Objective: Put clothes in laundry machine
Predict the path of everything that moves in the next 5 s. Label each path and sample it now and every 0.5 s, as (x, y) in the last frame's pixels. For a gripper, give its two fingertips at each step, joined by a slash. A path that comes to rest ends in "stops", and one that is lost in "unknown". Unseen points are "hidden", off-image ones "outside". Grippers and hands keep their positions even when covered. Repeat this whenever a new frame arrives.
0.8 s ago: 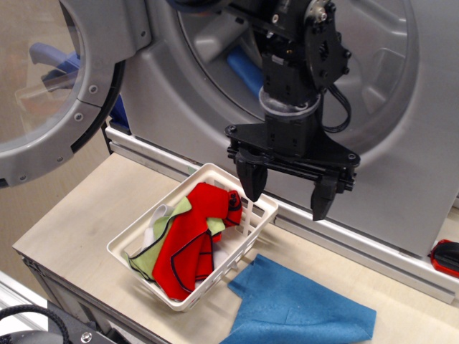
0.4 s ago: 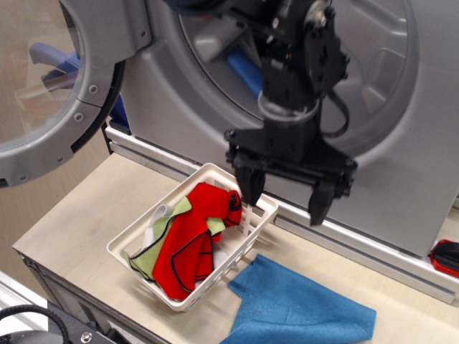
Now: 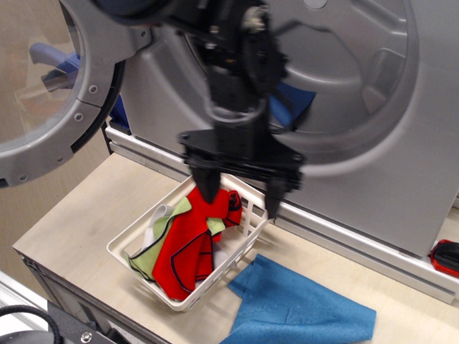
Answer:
red cloth with black trim: (194, 238) (194, 238) (194, 238) (195, 237) (196, 239) (196, 204) (255, 143) (276, 117) (298, 91) (305, 83) (302, 85)
light green cloth: (166, 240) (166, 240) (166, 240) (166, 243) (168, 245) (169, 208) (224, 138) (244, 111) (264, 84) (266, 84) (259, 91)
white cloth: (181, 240) (181, 240) (181, 240) (182, 247) (186, 256) (184, 246) (234, 197) (258, 161) (283, 125) (296, 114) (296, 118)
black robot gripper: (209, 201)/(272, 218) (150, 202)/(209, 210) (129, 239)/(186, 239) (141, 251)/(192, 252) (153, 257)/(182, 257) (154, 216)/(174, 218) (210, 150)/(227, 156) (233, 122)/(250, 126) (256, 93)/(272, 96) (255, 84)/(288, 90) (241, 89)/(292, 96)

